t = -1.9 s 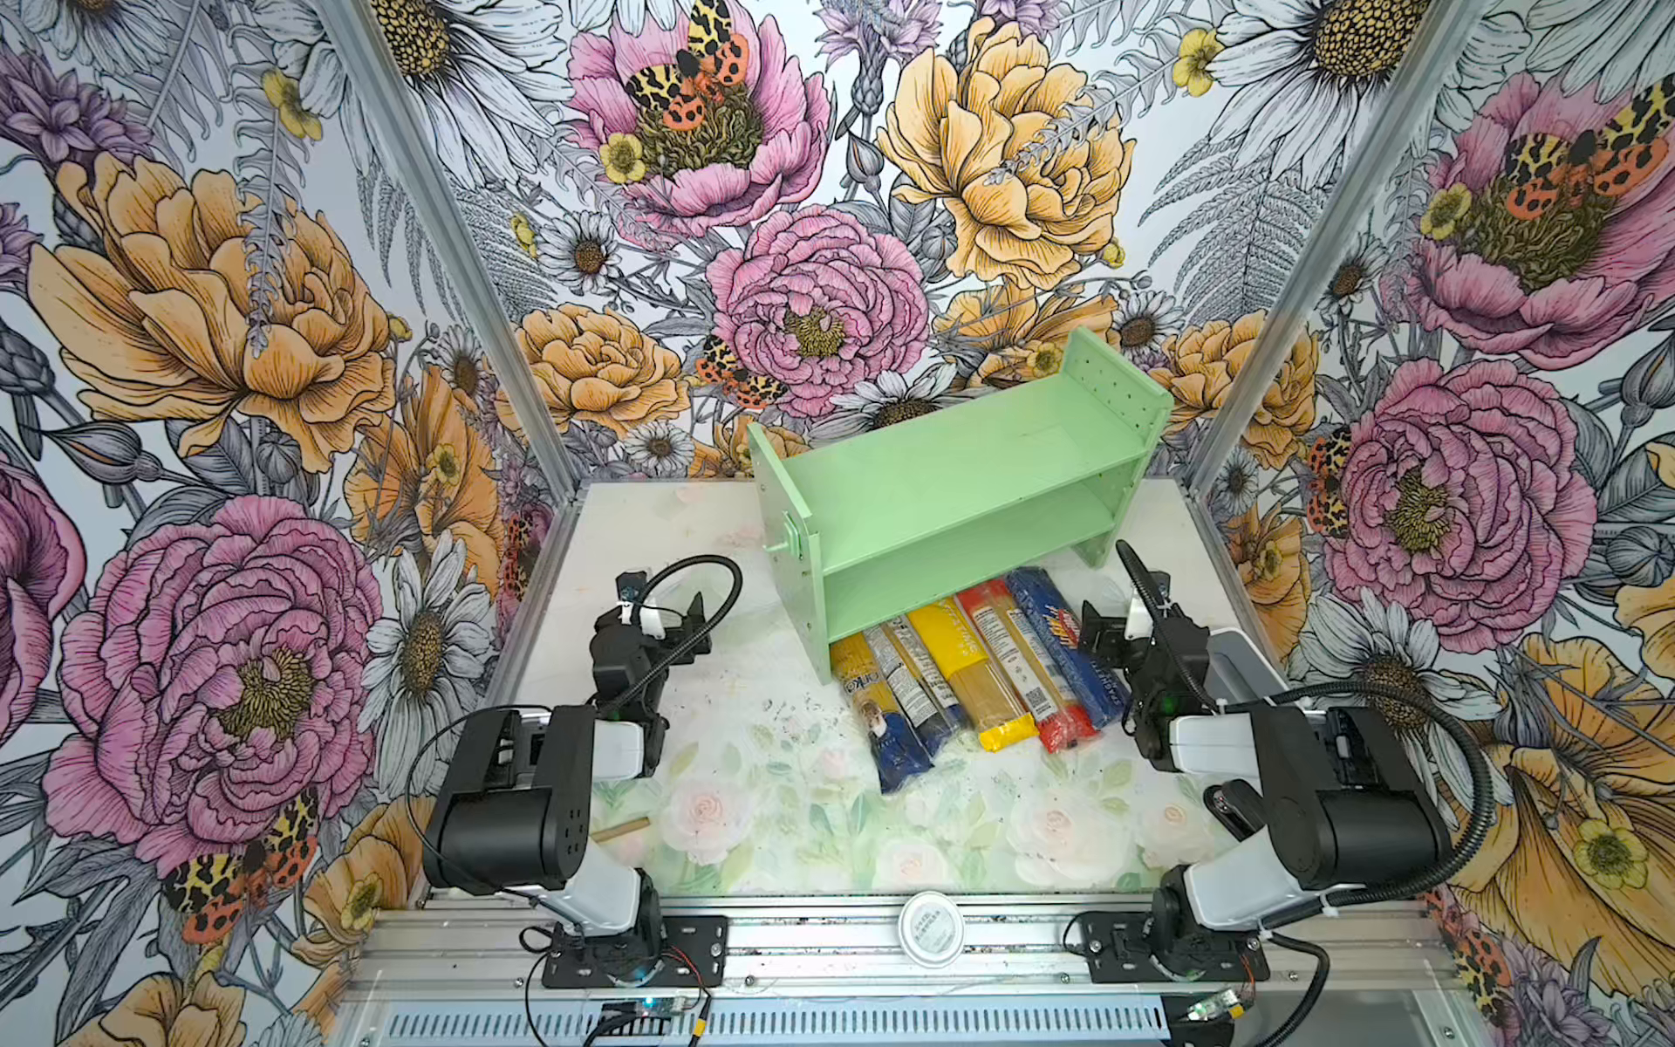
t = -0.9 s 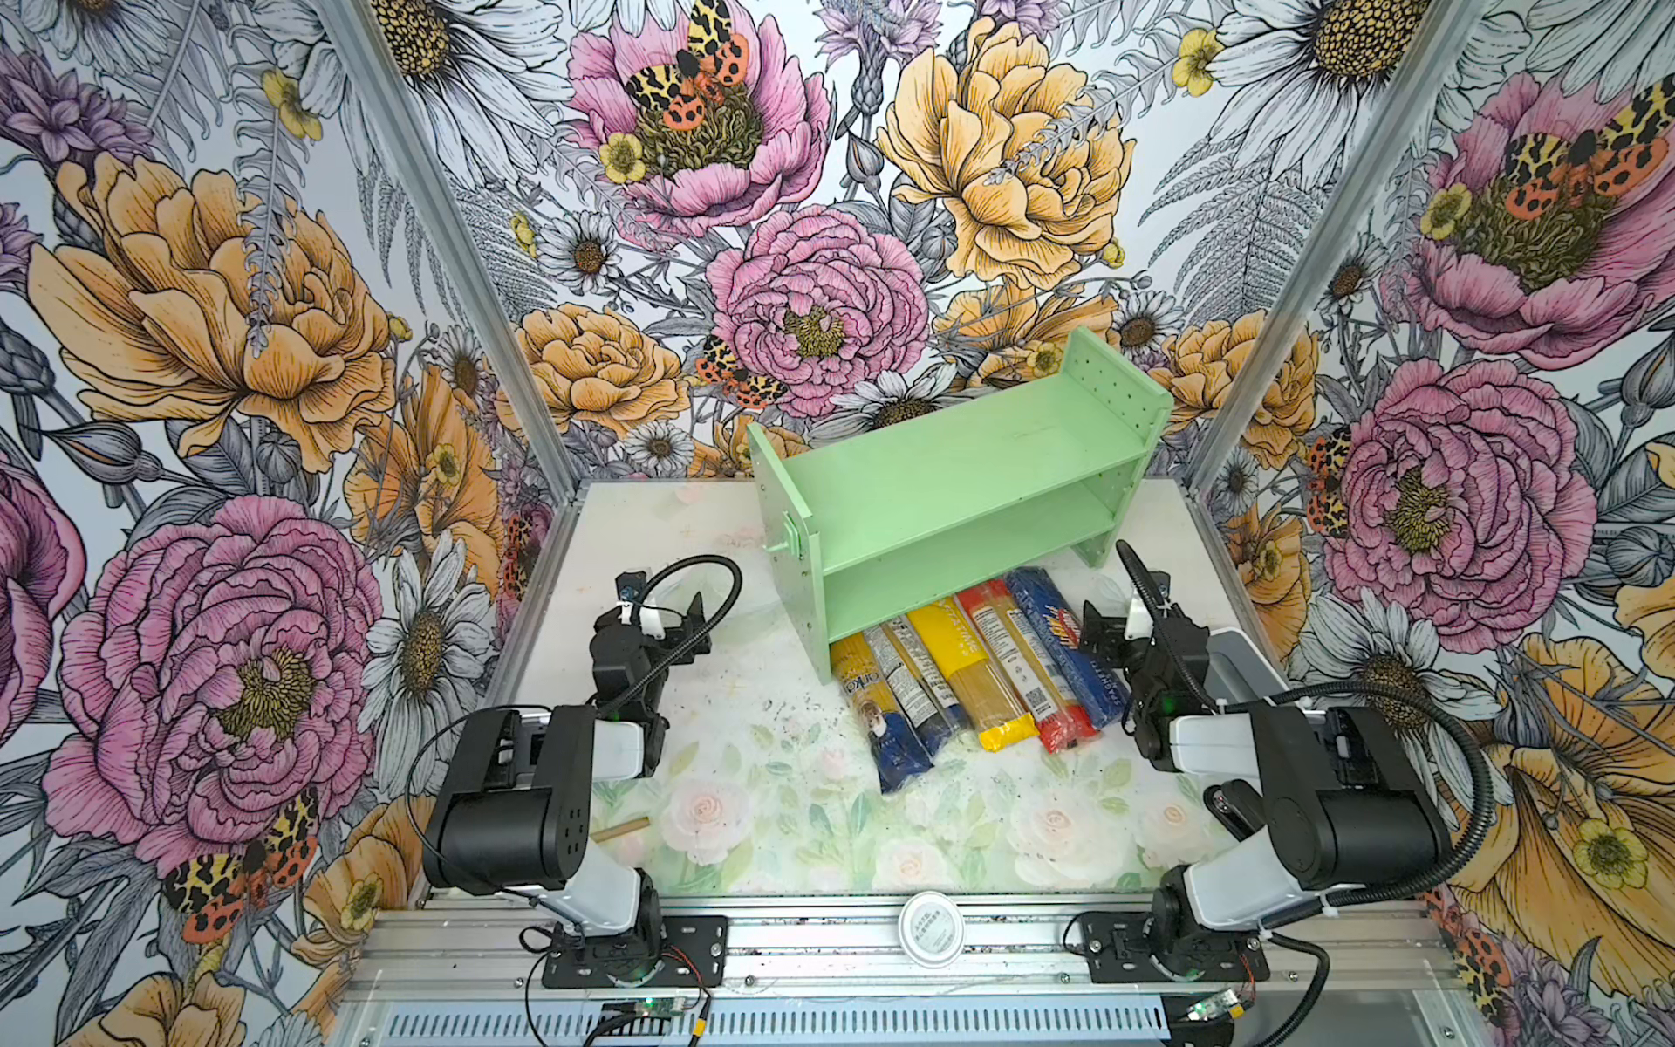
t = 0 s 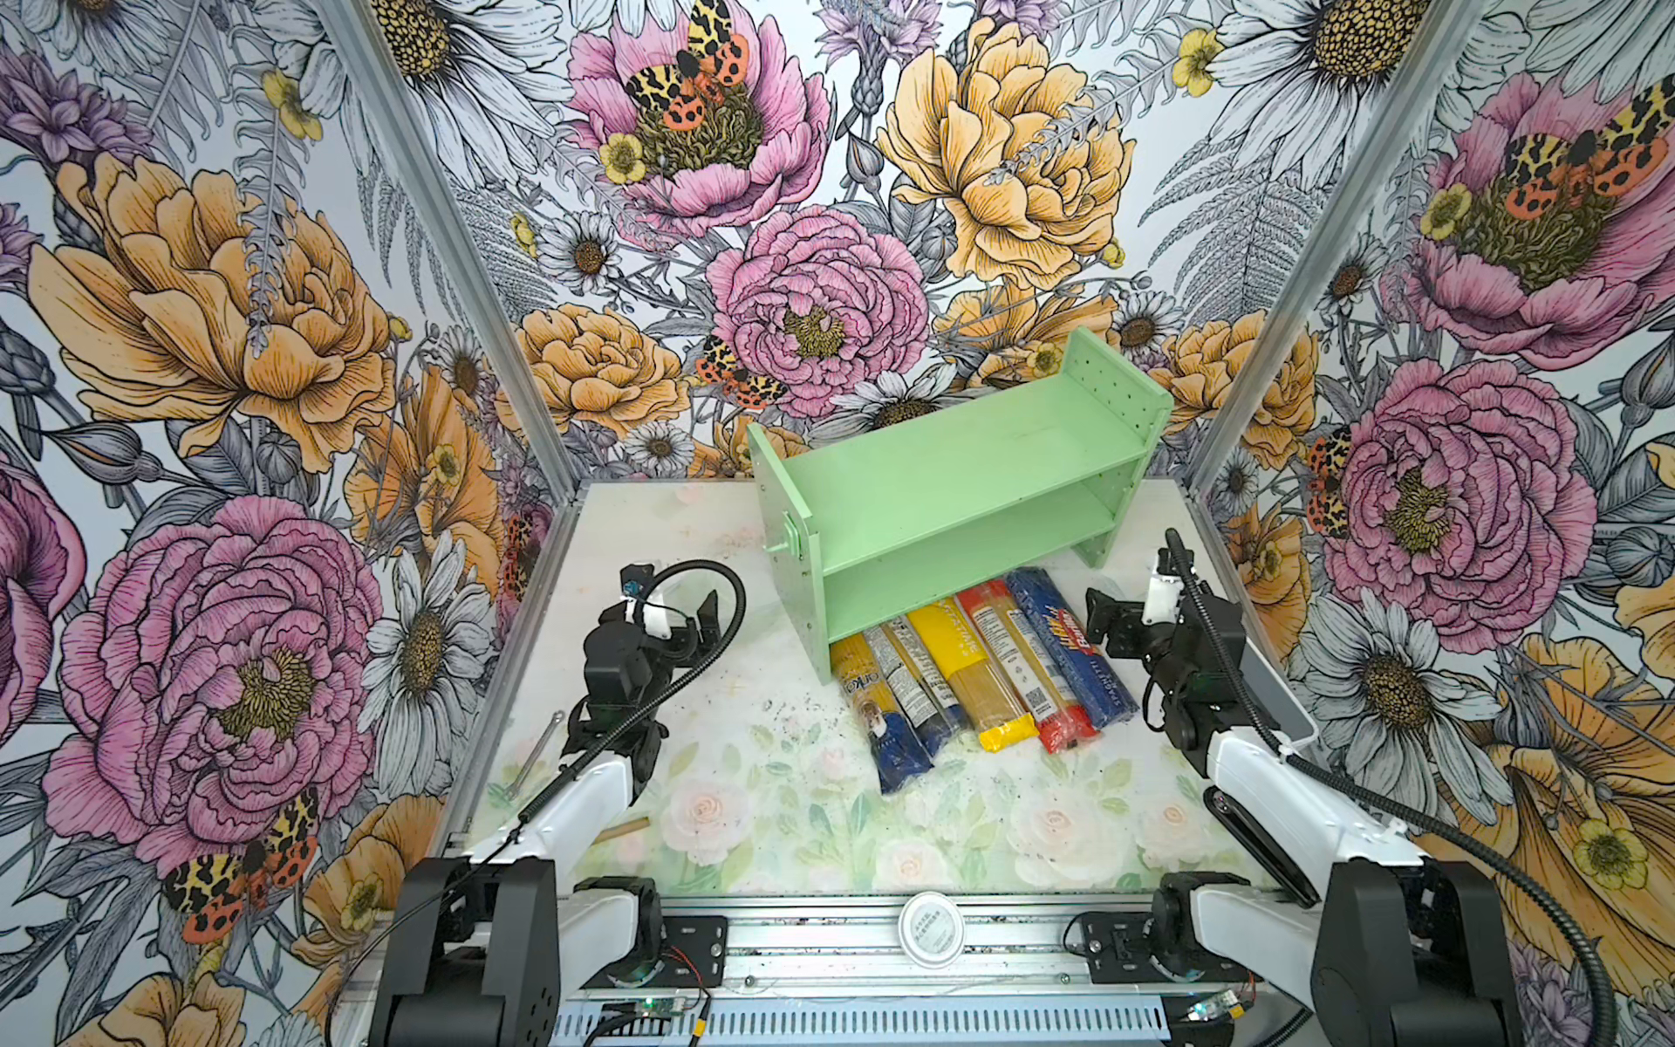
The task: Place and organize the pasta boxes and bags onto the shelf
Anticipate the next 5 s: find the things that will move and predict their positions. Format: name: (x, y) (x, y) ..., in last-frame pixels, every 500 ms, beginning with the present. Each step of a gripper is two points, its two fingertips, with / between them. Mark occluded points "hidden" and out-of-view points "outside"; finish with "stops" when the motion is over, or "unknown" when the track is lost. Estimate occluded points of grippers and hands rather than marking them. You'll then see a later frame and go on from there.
left gripper: (670, 597)/(717, 597) (719, 614)/(754, 621) (738, 626)/(768, 631) (738, 638)/(765, 646) (740, 649)/(766, 657) stops
right gripper: (1089, 594)/(1133, 592) (1015, 631)/(1055, 621) (958, 690)/(1000, 676) (910, 731)/(952, 715) (880, 745)/(924, 731) (869, 751)/(913, 738) (864, 754)/(911, 738) (856, 751)/(908, 736) (872, 741)/(892, 736) (882, 734)/(901, 728) (893, 726)/(911, 721)

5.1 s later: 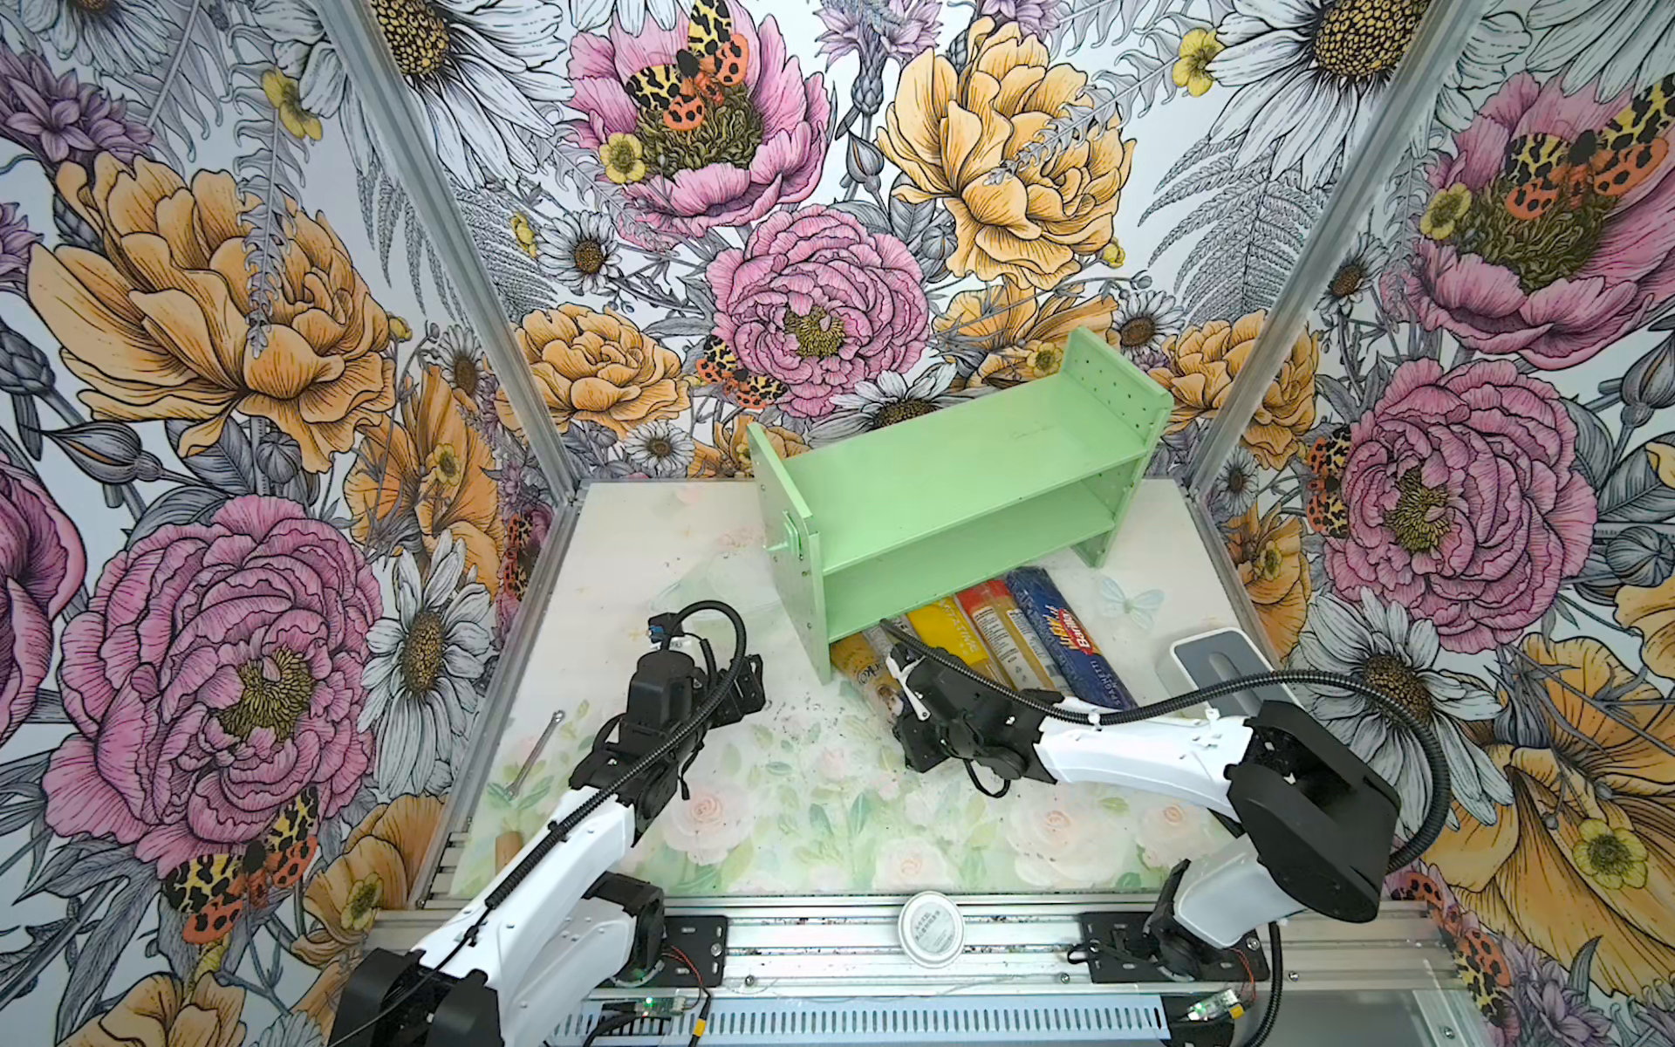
yellow and navy spaghetti bag: (885, 696) (898, 701) (921, 712) (950, 709) (989, 695) (1015, 657) (1020, 579) (965, 496) (914, 460) (889, 464) (882, 473)
right gripper: (895, 725)/(913, 720) (919, 730)/(937, 722) (953, 743)/(971, 736) (987, 746)/(1005, 736) (1031, 746)/(1049, 733) (1061, 717)/(1082, 703) (1058, 642)/(1082, 629) (994, 566)/(1018, 554) (929, 521)/(952, 511) (897, 516)/(921, 508) (888, 516)/(912, 508)

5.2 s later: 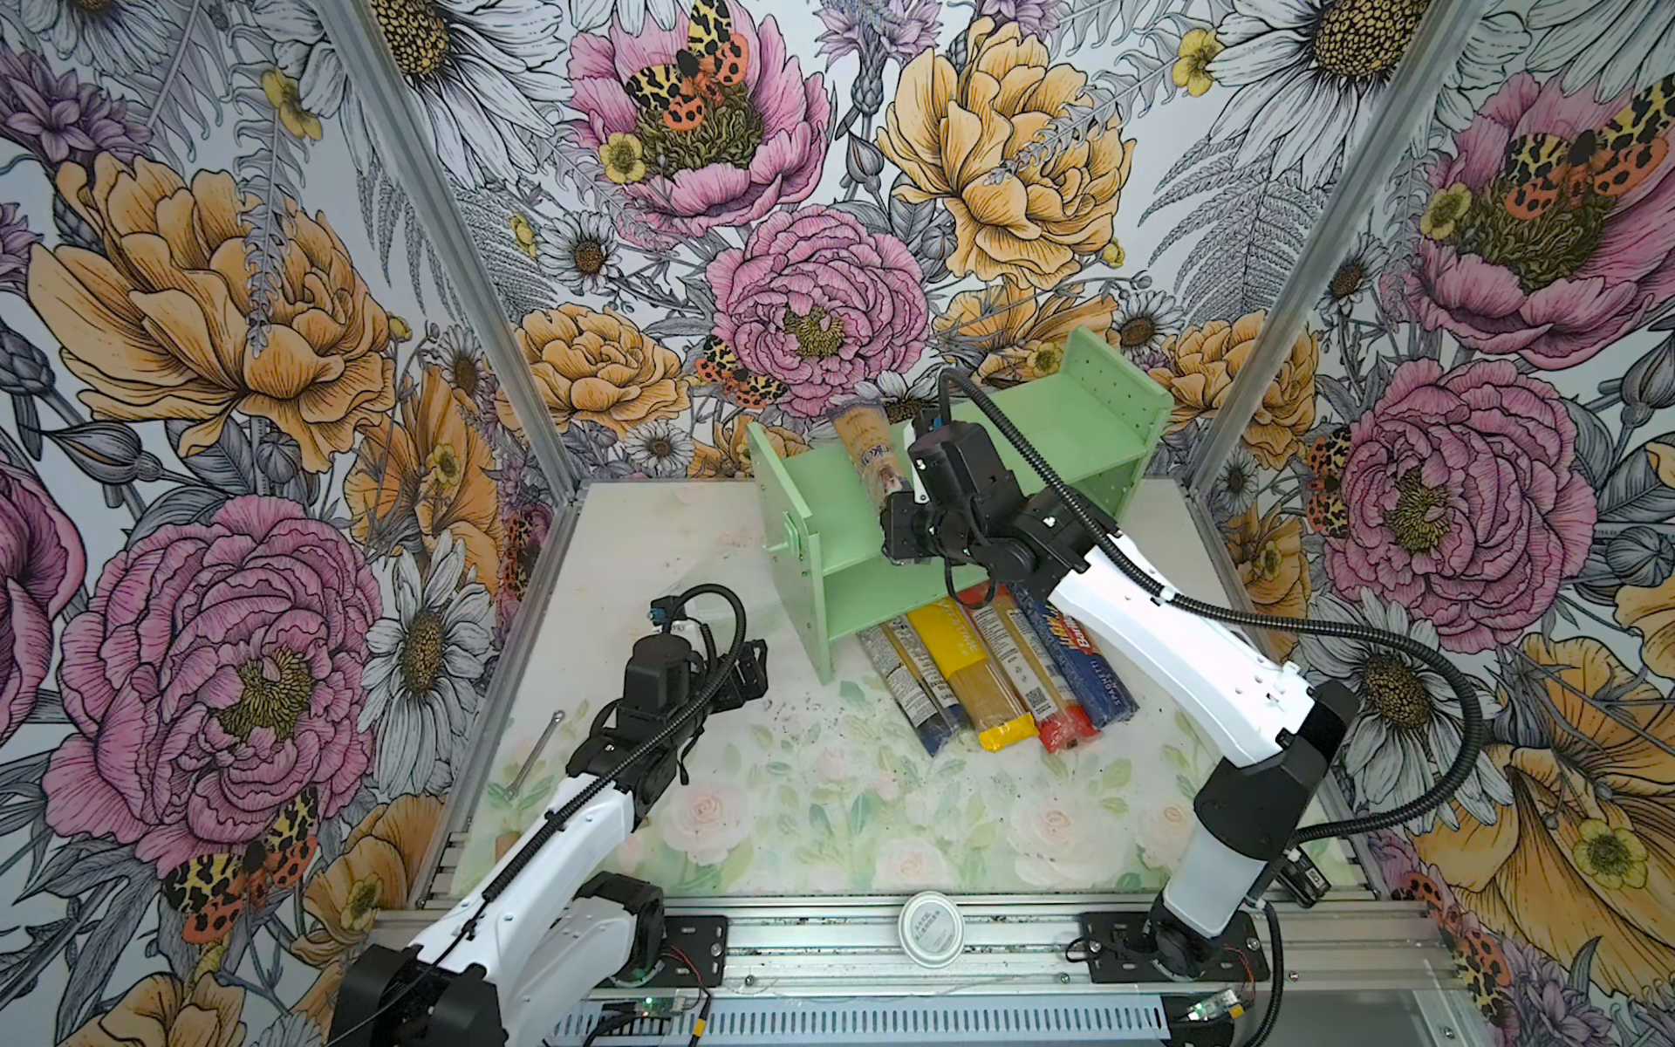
right gripper: (885, 516)/(908, 508) (874, 518)/(898, 510) (866, 525)/(889, 517) (864, 528)/(889, 521) (863, 524)/(897, 514) (861, 519)/(906, 507) (903, 535)/(950, 520) (934, 612)/(979, 597) (938, 671)/(981, 655) (932, 701)/(973, 685) (924, 717)/(963, 701)

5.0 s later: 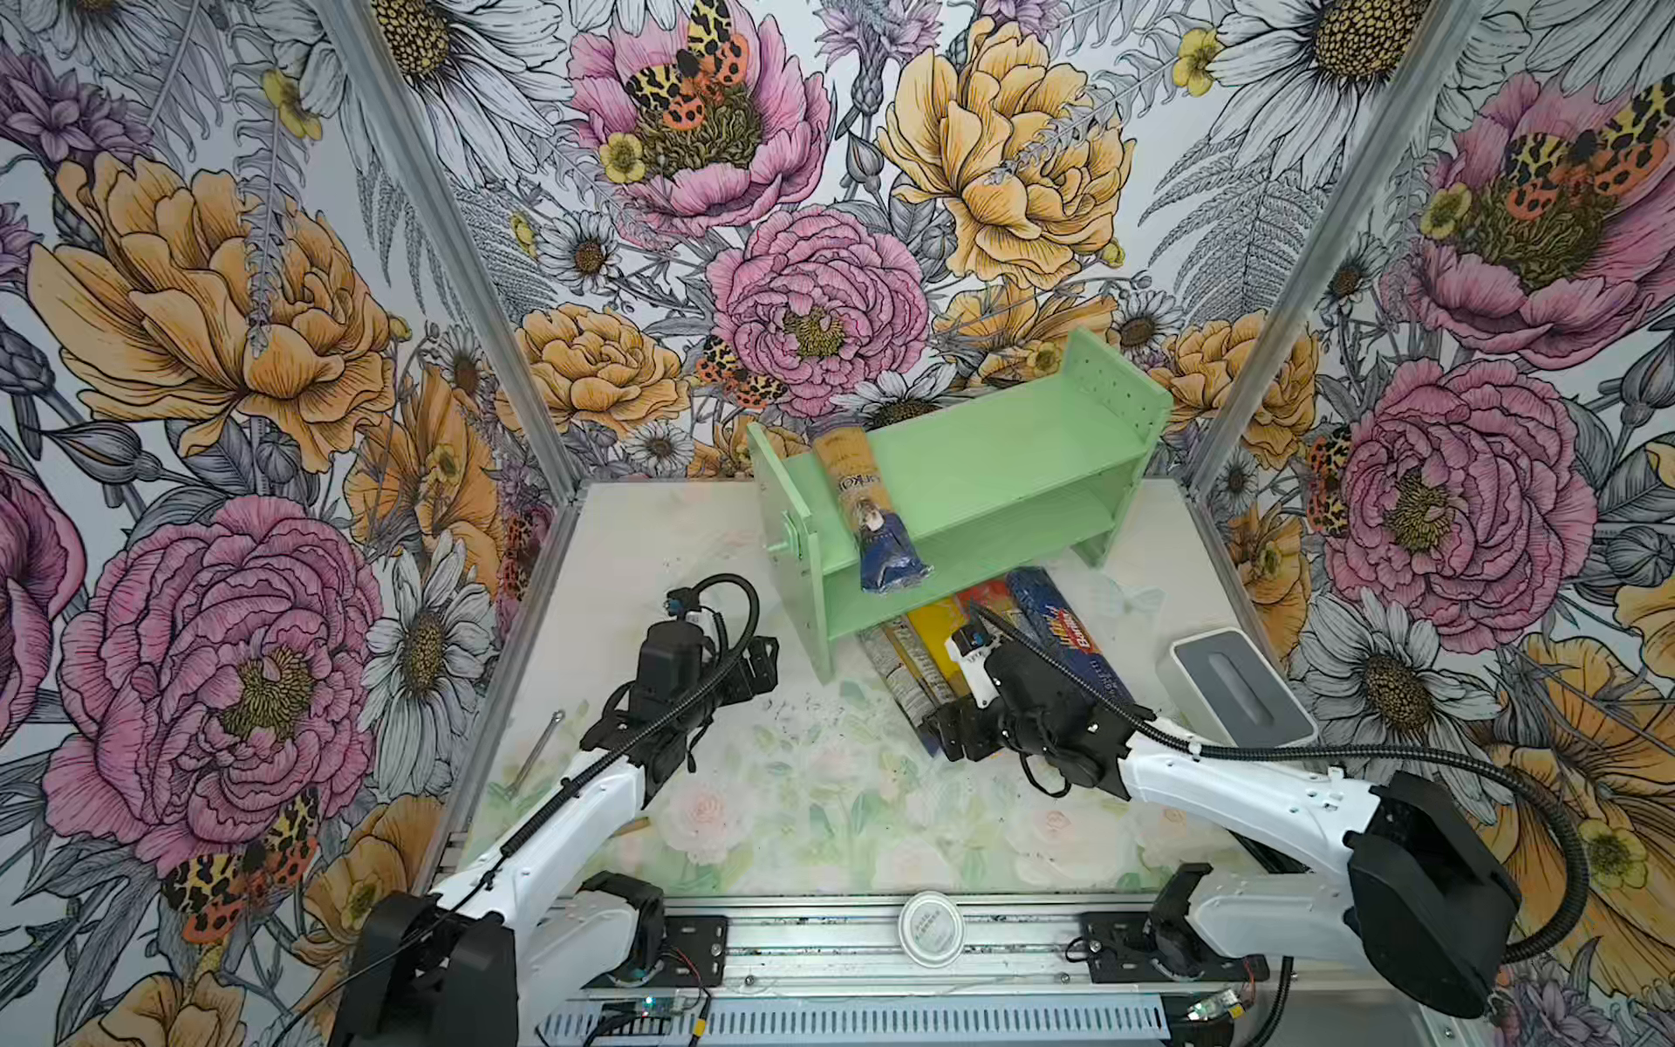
right gripper: (924, 717)/(963, 701) (918, 719)/(958, 704) (913, 722)/(952, 706) (909, 720)/(948, 706) (906, 717)/(945, 704) (903, 722)/(942, 707) (892, 724)/(937, 709) (887, 722)/(934, 709) (894, 722)/(933, 711) (909, 722)/(932, 715) (920, 727)/(939, 718)

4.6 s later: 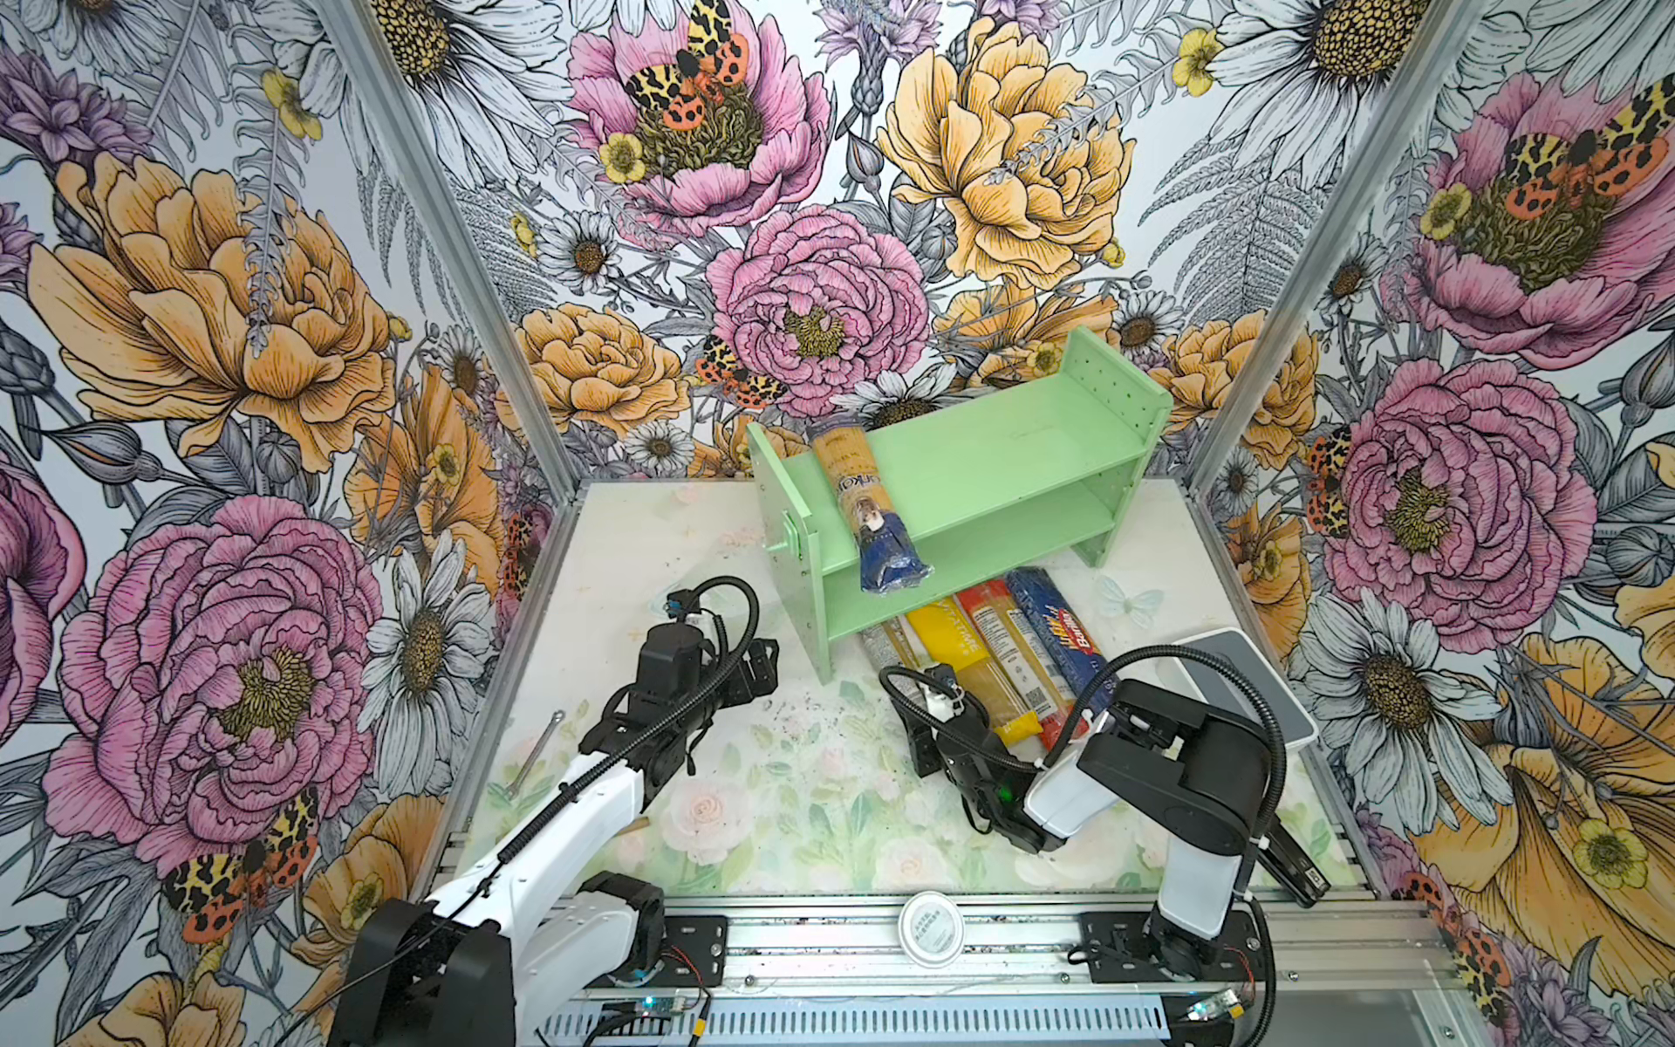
clear white-labelled spaghetti bag: (911, 681) (915, 682) (921, 683) (930, 685) (939, 687) (954, 681) (975, 672) (1005, 662) (1038, 652) (1061, 623) (1070, 563)
right gripper: (911, 722)/(932, 715) (922, 728)/(941, 718) (937, 729)/(956, 718) (953, 725)/(971, 714) (966, 719)/(984, 707) (981, 709)/(999, 696) (1003, 703)/(1021, 689) (1036, 697)/(1054, 684) (1070, 692)/(1089, 679) (1097, 668)/(1115, 654) (1110, 617)/(1128, 602)

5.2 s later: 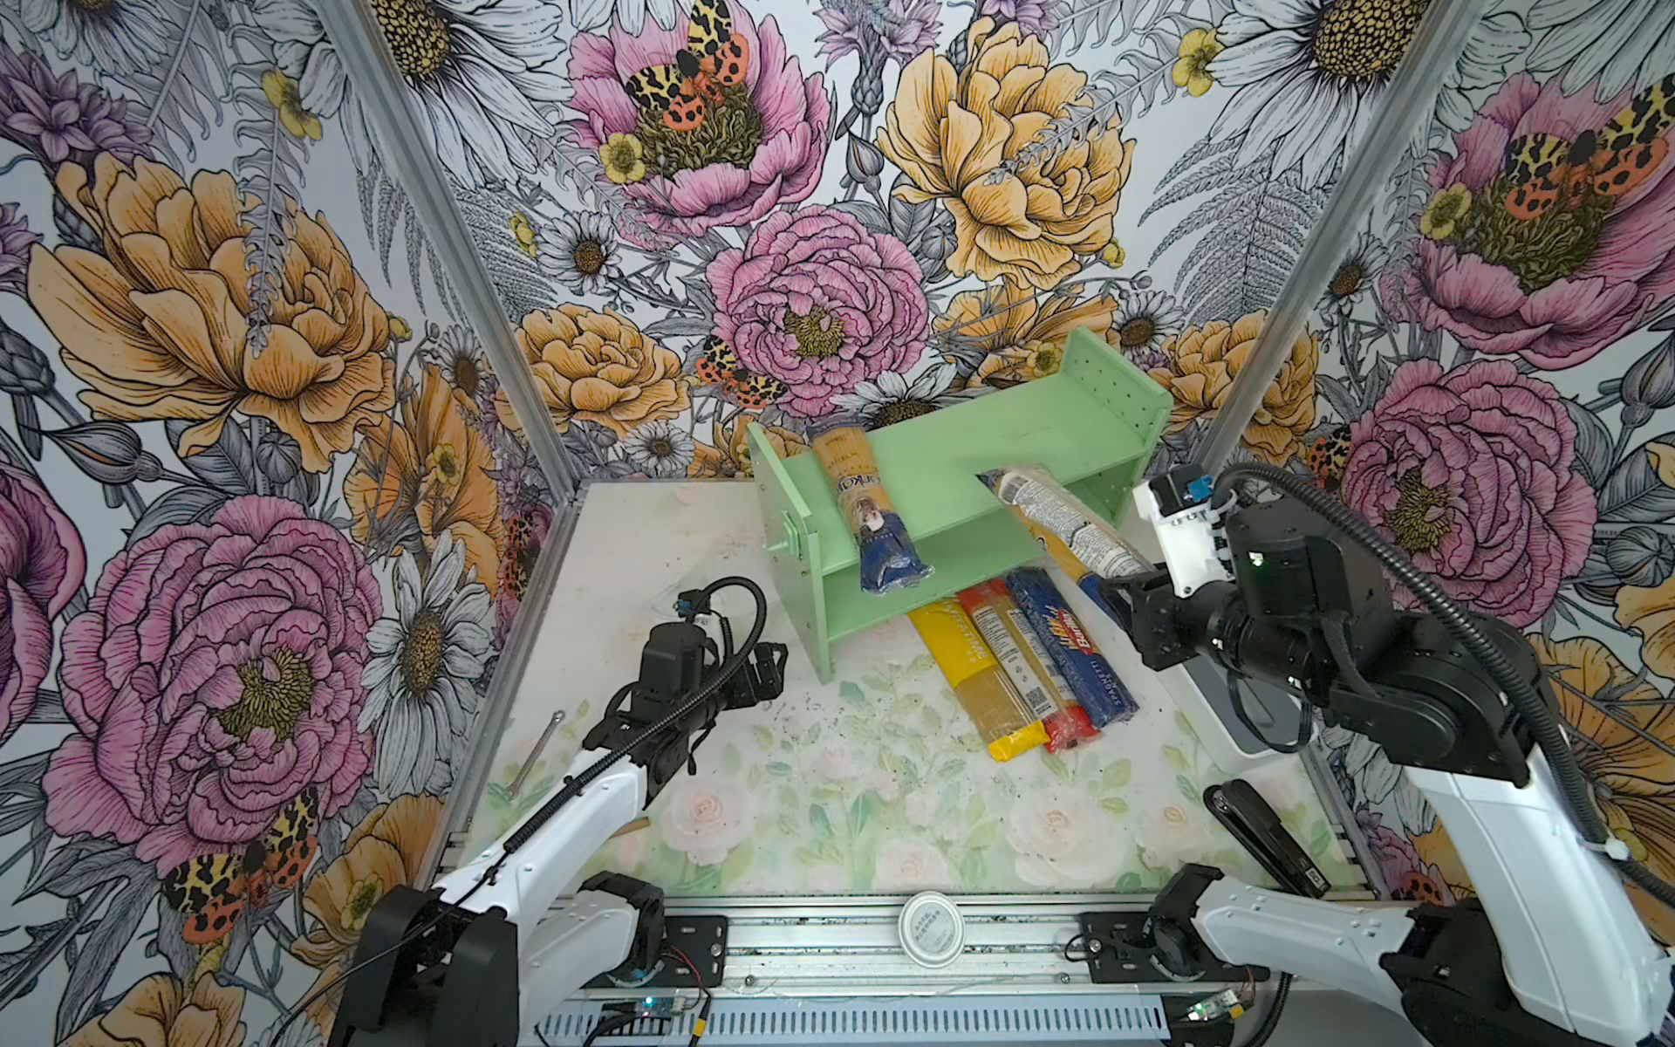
clear white-labelled spaghetti bag: (1073, 539) (1035, 491) (1003, 470) (975, 483) (967, 480) (960, 482) (958, 484) stops
right gripper: (1115, 597)/(1133, 581) (1067, 538)/(1088, 525) (1024, 505)/(1045, 492) (993, 514)/(1014, 501) (985, 511)/(1007, 498) (974, 514)/(999, 500) (962, 515)/(997, 502) (957, 513)/(998, 500) (955, 512)/(1003, 499) (970, 504)/(1017, 491) (984, 497)/(1031, 484)

